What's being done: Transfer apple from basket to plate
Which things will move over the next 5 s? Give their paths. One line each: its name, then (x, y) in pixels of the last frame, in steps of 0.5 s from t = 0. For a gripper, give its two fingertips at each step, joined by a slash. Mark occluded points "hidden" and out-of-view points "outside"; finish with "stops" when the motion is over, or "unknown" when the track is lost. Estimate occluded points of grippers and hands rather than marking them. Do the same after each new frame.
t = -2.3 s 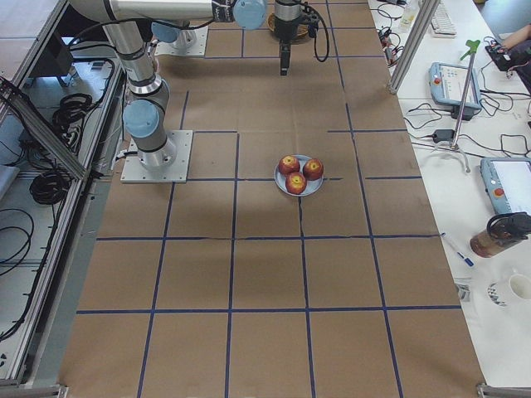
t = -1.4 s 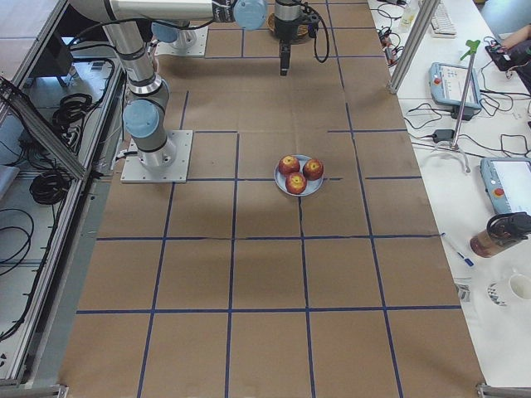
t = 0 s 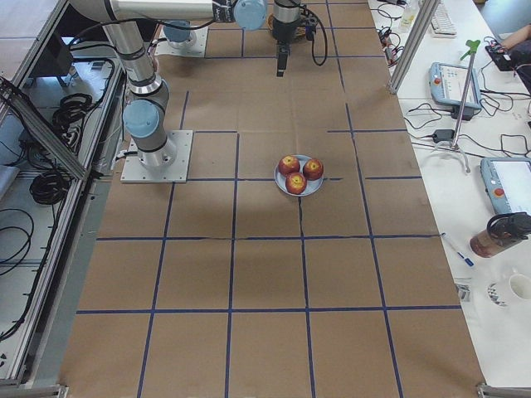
robot's left gripper: outside/(278, 2) (291, 7)/(285, 17) (297, 14)/(290, 23) (296, 20)/(288, 28) (294, 24)/(288, 31) (297, 23)/(293, 28) (304, 25)/(301, 30) (303, 54)/(301, 61) (303, 75)/(300, 82) (301, 81)/(298, 88) (301, 82)/(298, 89)

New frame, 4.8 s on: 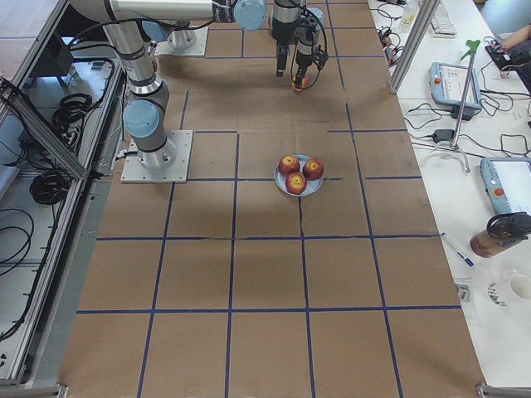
robot's left gripper: (301, 82)/(298, 89) (300, 83)/(297, 90) (300, 81)/(296, 90) (304, 63)/(299, 75) (299, 12)/(294, 23) outside outside outside stops
robot's right gripper: (280, 60)/(279, 76) (280, 60)/(279, 77) (280, 60)/(280, 77) (280, 60)/(280, 77) (280, 60)/(280, 77) (283, 58)/(283, 74) (289, 49)/(290, 64) (294, 44)/(295, 58) (296, 52)/(297, 65) (299, 63)/(300, 76) (299, 74)/(301, 86)

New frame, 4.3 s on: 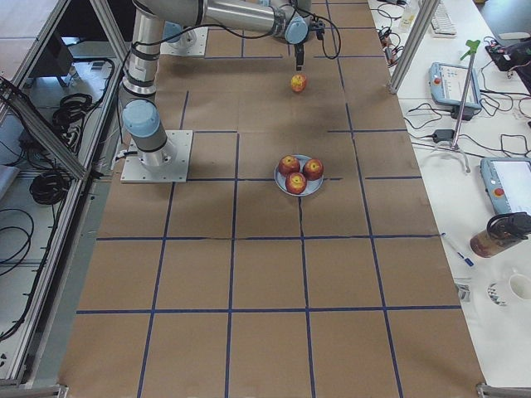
red-yellow apple: (299, 83) (299, 83) (299, 83) (300, 81) (305, 75) (307, 80) (306, 95) (304, 123) (302, 152) (302, 159) (302, 163)
robot's right gripper: (297, 59)/(299, 72) (300, 70)/(302, 83) (297, 78)/(299, 91) (299, 81)/(301, 90) (305, 77)/(306, 84) (308, 68)/(310, 76) (304, 97)/(306, 106) (301, 130)/(303, 140) (302, 149)/(305, 161) (302, 156)/(304, 168) (301, 158)/(304, 170)

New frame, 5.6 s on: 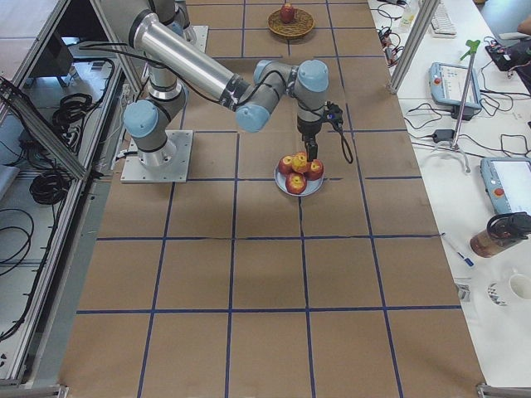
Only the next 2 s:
robot's right gripper: (305, 143)/(309, 162) (300, 103)/(306, 123) (286, 63)/(289, 80) (276, 55)/(279, 71) (276, 56)/(279, 72)

